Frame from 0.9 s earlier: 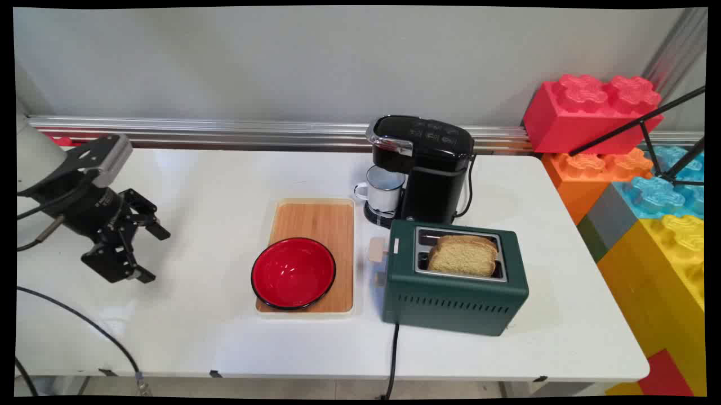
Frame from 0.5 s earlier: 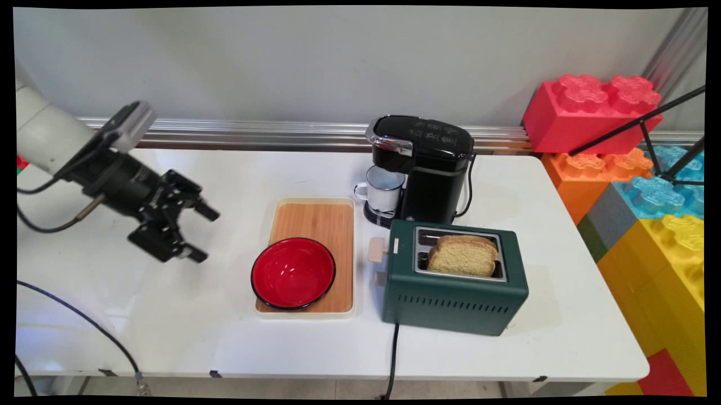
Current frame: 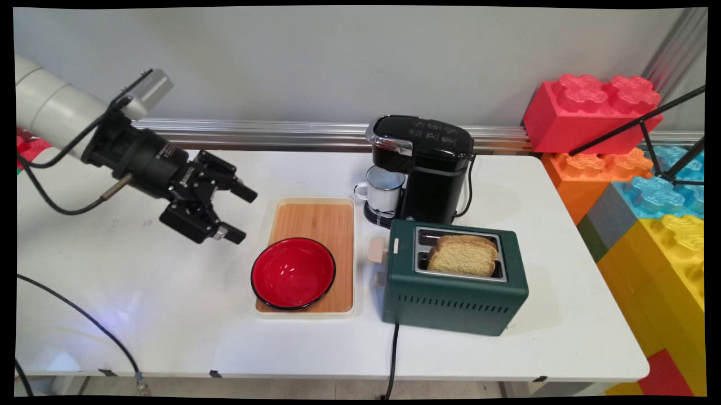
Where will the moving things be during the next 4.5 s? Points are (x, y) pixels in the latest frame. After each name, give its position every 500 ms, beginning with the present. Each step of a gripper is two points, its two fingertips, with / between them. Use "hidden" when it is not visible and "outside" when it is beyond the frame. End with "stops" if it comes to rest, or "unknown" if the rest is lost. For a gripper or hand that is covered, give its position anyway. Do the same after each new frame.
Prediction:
beige toaster lever: (376, 250) (376, 250) (376, 250) (376, 250) (376, 250) (376, 250) (376, 250) (375, 257) (374, 264) (373, 265)
robot gripper: (243, 239)/(255, 198) (268, 229)/(276, 204) (287, 224)/(292, 213) (315, 224)/(319, 219) (349, 233)/(353, 227) (368, 241)/(371, 236) (377, 247)/(381, 242) (376, 256)/(379, 250) (376, 262)/(379, 257) (375, 264)/(378, 258)

